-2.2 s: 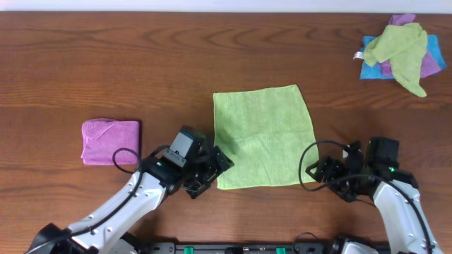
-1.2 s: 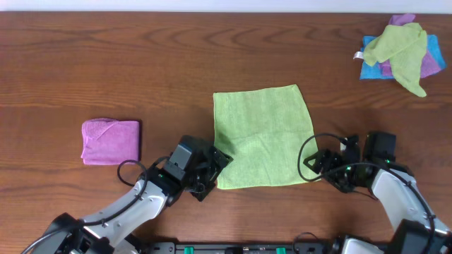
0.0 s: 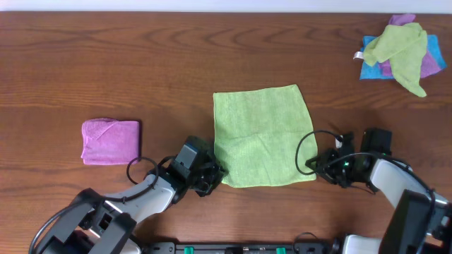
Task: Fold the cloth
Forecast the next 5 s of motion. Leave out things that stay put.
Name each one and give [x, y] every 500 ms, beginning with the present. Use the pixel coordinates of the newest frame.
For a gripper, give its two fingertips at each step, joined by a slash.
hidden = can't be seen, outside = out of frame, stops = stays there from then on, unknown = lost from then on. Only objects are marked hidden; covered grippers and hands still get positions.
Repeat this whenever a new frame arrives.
green cloth: [264, 138] [266, 141] [269, 148] [269, 149] [269, 141] [269, 133] [269, 128] [270, 125] [271, 123] [273, 120] [274, 118]
robot's left gripper: [227, 173]/[227, 172] [227, 172]/[227, 172] [227, 180]/[227, 180] [226, 176]/[226, 176] [224, 161]/[225, 160] [225, 142]/[225, 141] [224, 125]/[225, 125] [223, 117]/[223, 117] [224, 111]/[224, 111] [225, 108]/[225, 107] [222, 106]/[222, 105]
robot's right gripper: [308, 164]/[311, 167] [308, 172]/[308, 172] [311, 184]/[311, 184] [316, 172]/[316, 172] [311, 157]/[311, 157] [313, 145]/[313, 145] [314, 135]/[314, 135] [316, 122]/[316, 122] [316, 116]/[316, 116] [316, 106]/[316, 106] [311, 109]/[313, 110]

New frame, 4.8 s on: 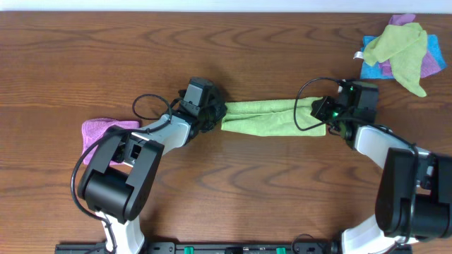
robot's left gripper: [223, 108]/[224, 108] [216, 108]/[226, 98] [207, 105]/[223, 94] [216, 87]/[228, 83] [232, 95]/[233, 95] [235, 108]/[235, 108] [232, 113]/[233, 113] [232, 114]/[232, 114] [230, 115]/[231, 115] stops
robot's right gripper: [314, 104]/[314, 104] [306, 111]/[320, 119] [310, 113]/[336, 128] [321, 132]/[341, 154] [320, 131]/[337, 153] [319, 128]/[334, 151] [316, 116]/[330, 138] [306, 113]/[316, 128] [310, 126]/[310, 126] [305, 129]/[305, 129] [305, 123]/[305, 123]

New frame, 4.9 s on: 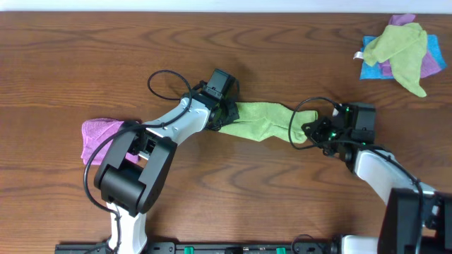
green cloth: [268, 122] [266, 119] [254, 119] [251, 119] [248, 118] [244, 118] [242, 118] stops
robot's left gripper: [229, 117]/[229, 117] [229, 117]/[229, 117] [229, 117]/[230, 116] [220, 102]/[220, 102] [203, 97]/[204, 96] [196, 98]/[197, 97] [184, 92]/[184, 91] [181, 90]/[182, 90] [182, 88]/[182, 87] [182, 87]/[183, 87] [184, 88]/[187, 87]
robot's right gripper: [304, 126]/[304, 126] [298, 106]/[298, 106] [271, 109]/[271, 109] [266, 111]/[266, 111] [253, 111]/[253, 111] [237, 104]/[237, 104] [228, 113]/[228, 113] [215, 115]/[230, 119] [205, 105]/[230, 107] [248, 101]/[275, 97] [304, 146]/[341, 140]

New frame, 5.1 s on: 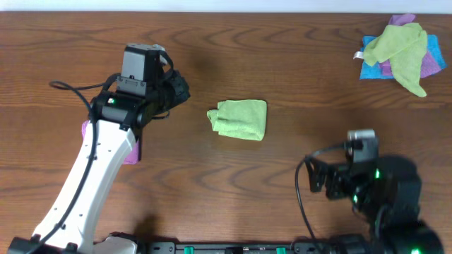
robot's left gripper: [184, 87]/[186, 86] [178, 107]/[183, 104] [171, 138]/[176, 133] [186, 154]/[193, 135] [199, 141]/[205, 119] [215, 144]/[221, 122] [219, 136]/[226, 113] [222, 137]/[230, 114] [224, 131]/[231, 107] [226, 128]/[231, 111] [227, 122]/[227, 122]
robot's right gripper: [306, 159]/[343, 155] [323, 167]/[360, 173] [327, 166]/[364, 174] stops

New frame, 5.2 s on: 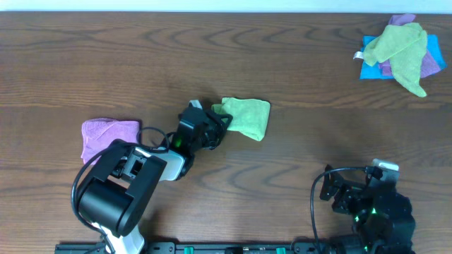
green cloth: [243, 118] [226, 113] [191, 122] [162, 125] [136, 124] [121, 124] [116, 124] [113, 127] [108, 131] [106, 134] [105, 136]
robot's left gripper: [230, 117]/[230, 116] [218, 105]/[219, 105] [184, 117]/[184, 117] [142, 122]/[142, 121] [118, 122]/[118, 122] [114, 119]/[114, 119] [107, 119]/[107, 119] [98, 123]/[98, 123] [96, 133]/[96, 133] [88, 142]/[89, 140] [82, 154]/[93, 131]

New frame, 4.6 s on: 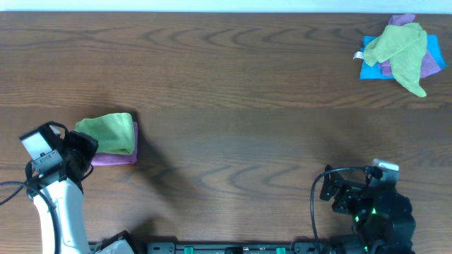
robot's left gripper: [87, 145]/[90, 138] [82, 157]/[95, 129] [80, 161]/[94, 132] [89, 140]/[104, 115] [109, 118]/[133, 100] [94, 108]/[129, 98] [90, 138]/[132, 137] [104, 161]/[142, 162] [121, 170]/[155, 173] stops

